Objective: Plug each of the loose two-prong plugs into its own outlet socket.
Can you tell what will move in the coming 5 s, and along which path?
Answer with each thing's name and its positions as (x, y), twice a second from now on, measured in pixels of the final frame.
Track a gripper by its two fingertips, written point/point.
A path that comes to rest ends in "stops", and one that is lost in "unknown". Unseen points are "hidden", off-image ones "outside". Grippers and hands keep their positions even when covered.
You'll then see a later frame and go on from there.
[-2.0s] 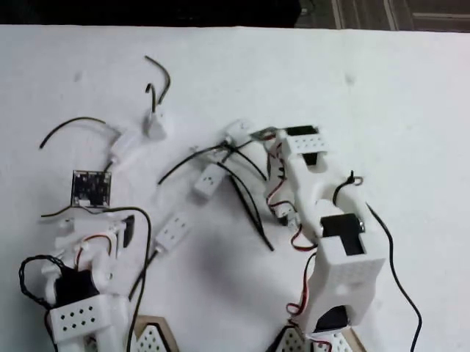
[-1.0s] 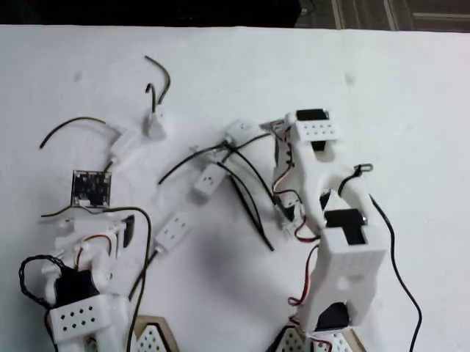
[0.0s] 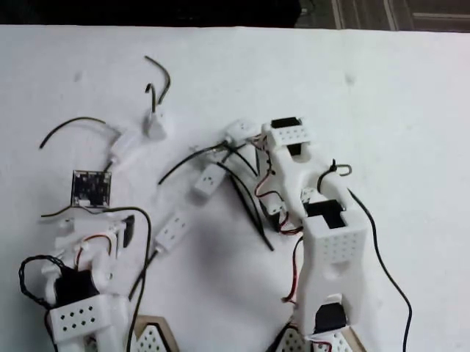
white two-prong plug with black cord: (286, 219) (286, 219) (286, 219) (285, 220) (282, 225) (282, 219) hidden hidden (184, 200) (187, 204) (191, 211)
left gripper: (131, 216)/(122, 216) (131, 216)/(122, 216) (131, 216)/(122, 216) (131, 216)/(122, 216) (131, 216)/(122, 216) (131, 216)/(122, 216) (131, 216)/(122, 216) (131, 206)/(122, 208) (131, 191)/(122, 194) (151, 191)/(132, 186) (186, 202)/(149, 180)
right gripper: (278, 230)/(312, 216) (278, 230)/(313, 214) (282, 222)/(315, 207) (282, 216)/(310, 205) (276, 228)/(294, 221) (275, 225)/(288, 219) (253, 212)/(266, 206) (218, 205)/(231, 198) (184, 200)/(199, 193) (172, 202)/(187, 195) (174, 209)/(188, 202)

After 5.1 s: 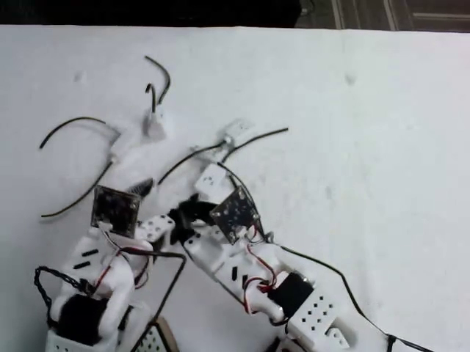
white two-prong plug with black cord: (192, 212) (189, 216) (188, 213) hidden hidden hidden hidden hidden (183, 219) stops
left gripper: (192, 204)/(153, 179) (161, 189)/(122, 181) (97, 199)/(91, 203) (98, 203)/(92, 207) (98, 203)/(92, 207) (99, 204)/(92, 207) (99, 204)/(93, 208) (100, 205)/(93, 208) (100, 205)/(93, 208) (103, 206)/(96, 210) (123, 215)/(113, 216)
right gripper: (174, 210)/(188, 203) (173, 213)/(185, 206) (170, 212)/(183, 205) (166, 210)/(178, 204) (169, 206)/(182, 200) (170, 209)/(183, 203) (170, 214)/(182, 207) (171, 219)/(183, 211) (172, 220)/(185, 212) (177, 224)/(192, 213) (196, 231)/(212, 216)

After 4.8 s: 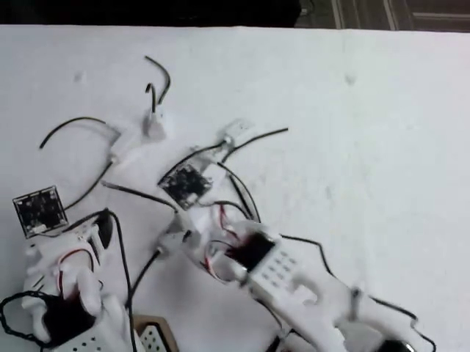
white two-prong plug with black cord: (183, 221) (181, 220) (178, 220) hidden hidden hidden hidden (166, 149) stops
white outlet socket with black cord: (173, 235) (170, 237) (166, 238) (152, 211) (138, 184) (129, 163) (143, 163) (157, 163) (162, 163) stops
left gripper: (108, 208)/(101, 212) (145, 226)/(132, 223) (182, 244)/(163, 235) (166, 215)/(148, 207) (151, 185)/(134, 179) (139, 164)/(122, 159) (141, 179)/(122, 174) (144, 194)/(122, 190) (146, 204)/(125, 201) (148, 212)/(130, 210) (150, 220)/(135, 219)
right gripper: (185, 234)/(202, 218) (213, 226)/(228, 213) (240, 217)/(254, 208) (240, 217)/(254, 208) (241, 217)/(254, 208) (241, 217)/(255, 207) (244, 214)/(257, 205) (246, 211)/(260, 203) (241, 204)/(256, 195) (233, 194)/(249, 185) (224, 184)/(241, 174)

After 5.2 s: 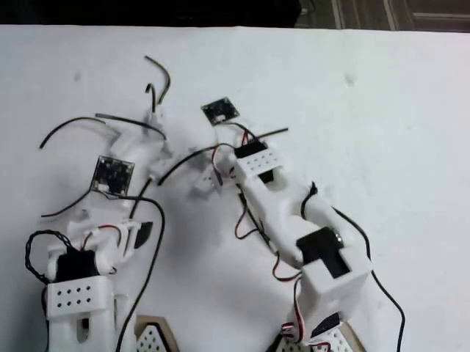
right gripper: (220, 180)/(238, 170) (239, 170)/(253, 163) (258, 161)/(268, 155) (273, 154)/(283, 150) (242, 167)/(253, 160) (230, 171)/(245, 162) (234, 169)/(248, 161) (239, 167)/(253, 160) (241, 168)/(253, 161) (243, 168)/(253, 162) (258, 167)/(267, 162)

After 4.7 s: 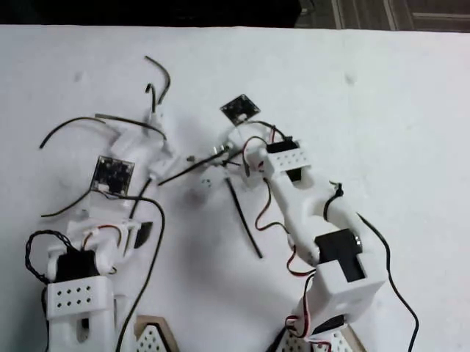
white two-prong plug with black cord: (209, 161) hidden hidden hidden (271, 235) (269, 237) (267, 237) (264, 238) (264, 239) (275, 233) (289, 217)
right gripper: (244, 168)/(253, 163) (268, 167)/(276, 161) (291, 166)/(300, 160) (295, 179)/(303, 173) (268, 211)/(277, 206) (254, 224)/(264, 220) (253, 227)/(264, 224) (242, 232)/(256, 229) (248, 239)/(261, 233) (267, 224)/(279, 219) (283, 209)/(292, 218)

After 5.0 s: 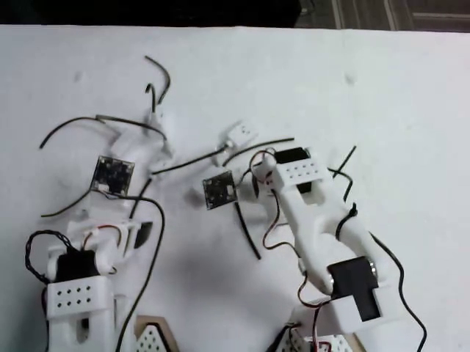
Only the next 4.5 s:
white two-prong plug with black cord: (289, 217) (285, 214) (283, 212) (281, 211) (276, 210) (271, 209) (267, 209) stops
right gripper: (283, 209)/(292, 218) (280, 205)/(294, 207) (277, 205)/(297, 203) (274, 207)/(300, 203) (272, 206)/(305, 207) (270, 205)/(310, 212) (269, 204)/(314, 214) (272, 202)/(315, 204) (284, 209)/(326, 205) (310, 228)/(351, 224)

